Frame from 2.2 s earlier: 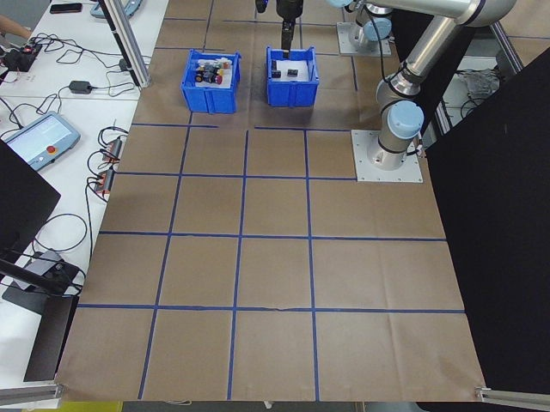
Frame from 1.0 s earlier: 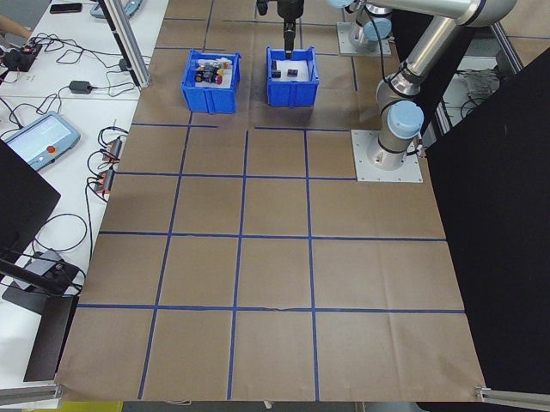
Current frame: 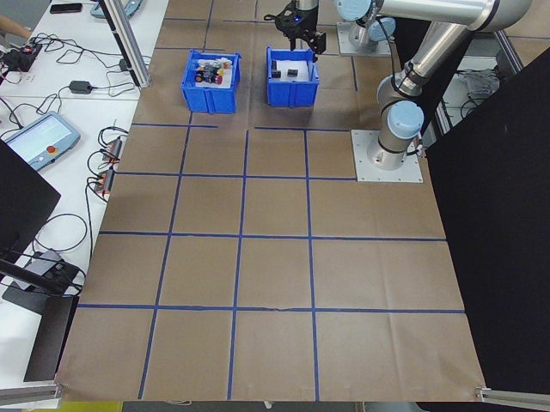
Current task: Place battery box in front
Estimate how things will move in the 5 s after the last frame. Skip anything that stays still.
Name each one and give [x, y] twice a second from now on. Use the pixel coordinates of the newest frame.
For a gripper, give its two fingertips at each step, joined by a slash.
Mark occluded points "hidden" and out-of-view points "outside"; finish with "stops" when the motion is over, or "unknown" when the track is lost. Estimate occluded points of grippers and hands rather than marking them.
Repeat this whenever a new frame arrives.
blue bin with colored buttons: [211, 81] [211, 81] [211, 81] [211, 81] [211, 81] [211, 81] [207, 71] [202, 57] [197, 44] [198, 23] [200, 3]
blue bin with black batteries: [292, 77] [292, 77] [292, 77] [292, 77] [292, 77] [292, 77] [292, 77] [293, 76] [293, 75] [278, 77] [261, 79]
left gripper: outside outside [212, 36]/[235, 41] [215, 53]/[238, 57] [217, 70]/[241, 72] [219, 76]/[242, 78] [219, 65]/[237, 66] [219, 49]/[231, 50] [219, 33]/[224, 33] outside outside
right gripper: [292, 51]/[315, 61] [300, 54]/[325, 59] [308, 57]/[334, 58] [307, 60]/[332, 60] [306, 62]/[330, 63] [305, 65]/[329, 65] [307, 65]/[325, 65] [308, 65]/[320, 65] [310, 65]/[315, 65] [297, 67]/[302, 67] [282, 69]/[287, 69]

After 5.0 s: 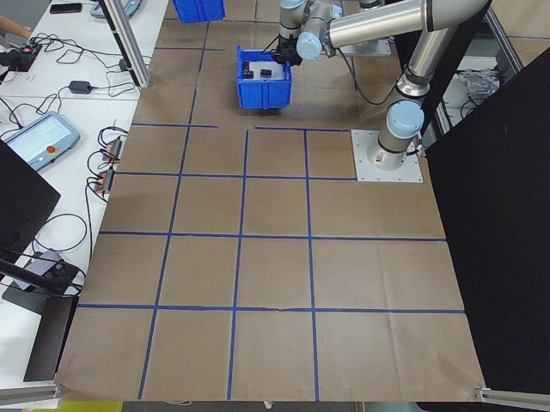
blue bin with colored buttons: [198, 3] [216, 3] [232, 3] [248, 3] [261, 8] [268, 21] [274, 34] [277, 47] [280, 59] [283, 69] [282, 70]
blue bin with black batteries: [264, 79] [234, 78] [213, 78] [208, 80] stops
left gripper: outside outside outside outside outside outside [295, 21]/[300, 22] [298, 33]/[303, 34] [301, 44]/[307, 46] [303, 54]/[309, 56] [299, 54]/[308, 57]
right gripper: [284, 69]/[290, 69] [254, 68]/[259, 69] [230, 66]/[237, 67] [218, 59]/[230, 63] [215, 54]/[234, 60] [230, 50]/[249, 58] [252, 46]/[258, 56] [259, 48]/[264, 58] [267, 49]/[269, 60] [274, 51]/[273, 61] [275, 51]/[274, 61]

